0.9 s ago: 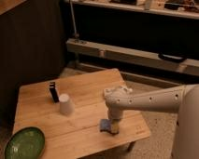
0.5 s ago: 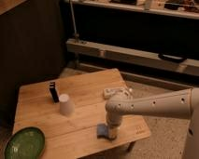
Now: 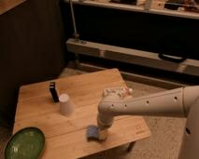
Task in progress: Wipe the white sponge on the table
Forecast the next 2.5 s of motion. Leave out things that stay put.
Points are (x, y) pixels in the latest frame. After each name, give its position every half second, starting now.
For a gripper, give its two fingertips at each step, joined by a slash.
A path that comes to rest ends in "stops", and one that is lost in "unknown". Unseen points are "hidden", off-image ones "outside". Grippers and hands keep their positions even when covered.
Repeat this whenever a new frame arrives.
blue-gray sponge: (95, 133) (86, 130) (82, 121) (84, 114) (95, 113) (103, 114)
robot's right gripper: (99, 130)/(98, 126) (90, 128)/(89, 124) (85, 120)/(85, 116) (86, 112)/(86, 108) (98, 111)/(97, 107) (110, 116)/(110, 112)

